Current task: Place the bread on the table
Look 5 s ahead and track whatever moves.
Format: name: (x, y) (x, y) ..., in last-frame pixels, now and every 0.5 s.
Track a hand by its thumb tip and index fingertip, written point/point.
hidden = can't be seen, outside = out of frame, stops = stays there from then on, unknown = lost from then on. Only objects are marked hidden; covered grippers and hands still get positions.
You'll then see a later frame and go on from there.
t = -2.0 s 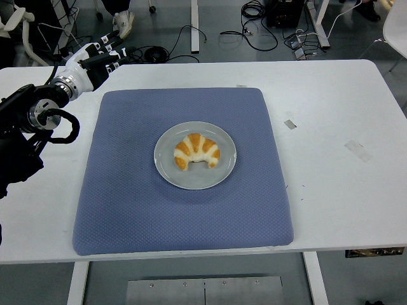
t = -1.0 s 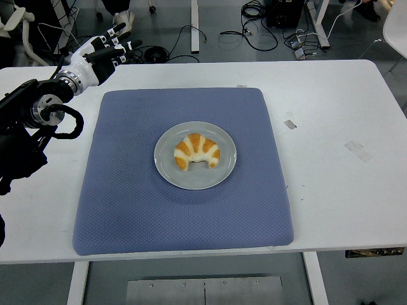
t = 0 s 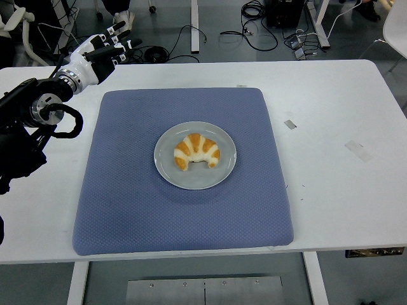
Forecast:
black and white robot hand: (141, 41)/(125, 23) (143, 42)/(127, 24) (148, 47)/(132, 25) (156, 55)/(140, 28) (165, 79)/(151, 42) (174, 96)/(173, 52) (183, 116)/(192, 73) (190, 142)/(205, 100) (196, 156)/(213, 114) (198, 162)/(215, 122) (198, 165)/(215, 130)

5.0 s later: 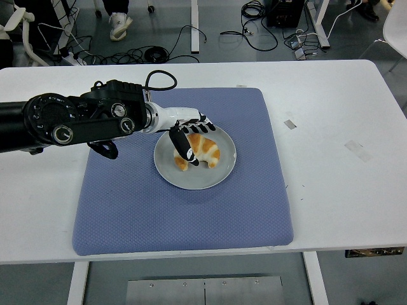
golden striped croissant: (197, 151) (195, 159) (191, 159) (186, 148) (160, 122) (144, 118) (134, 120) (130, 123) (133, 125) (135, 124) (138, 126)
black and white robot hand: (198, 165)/(215, 130) (197, 158)/(208, 142) (192, 156)/(202, 145) (188, 145)/(198, 134) (161, 119)/(170, 107) (146, 114)/(153, 104) (135, 116)/(142, 106) (131, 119)/(138, 108) (134, 121)/(141, 111) (136, 122)/(142, 104) (140, 127)/(146, 91)

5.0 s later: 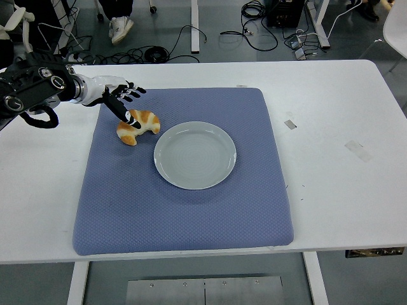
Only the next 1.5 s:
black and white robot hand: (140, 127)/(146, 91) (145, 106)/(144, 69) (142, 82)/(132, 49) (130, 57)/(114, 34)

